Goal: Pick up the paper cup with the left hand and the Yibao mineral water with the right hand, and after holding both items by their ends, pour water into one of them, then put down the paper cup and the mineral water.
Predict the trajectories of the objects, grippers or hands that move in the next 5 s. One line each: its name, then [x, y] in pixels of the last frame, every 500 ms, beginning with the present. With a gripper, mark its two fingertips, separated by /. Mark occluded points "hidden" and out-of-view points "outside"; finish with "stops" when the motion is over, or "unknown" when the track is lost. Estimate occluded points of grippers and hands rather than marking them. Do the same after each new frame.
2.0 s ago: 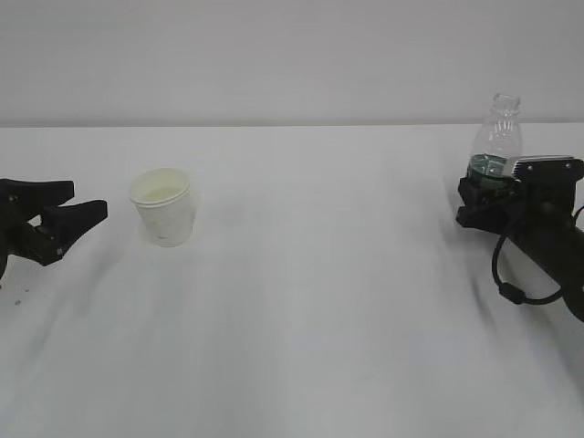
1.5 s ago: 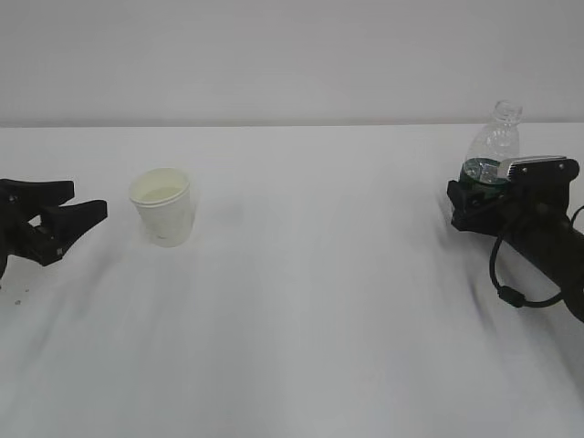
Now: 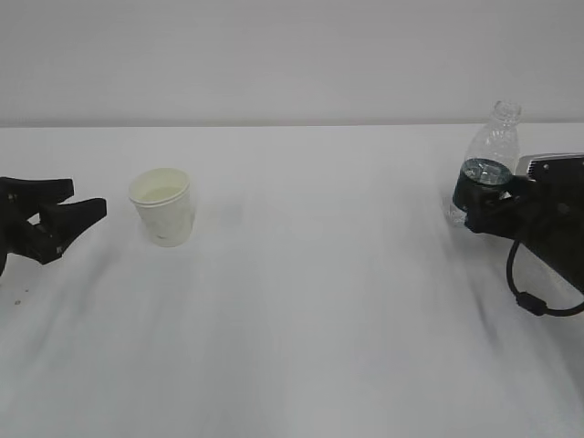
robot's left gripper: [73, 187]/[99, 202] [62, 158]/[90, 173] [41, 116]/[71, 130] [10, 65]/[44, 78] outside/[8, 23] outside outside outside outside outside outside
robot's right gripper: [467, 189]/[510, 185] [490, 168]/[536, 165] [506, 140]/[555, 138] [530, 97]/[582, 96] [559, 54]/outside outside outside outside outside outside outside

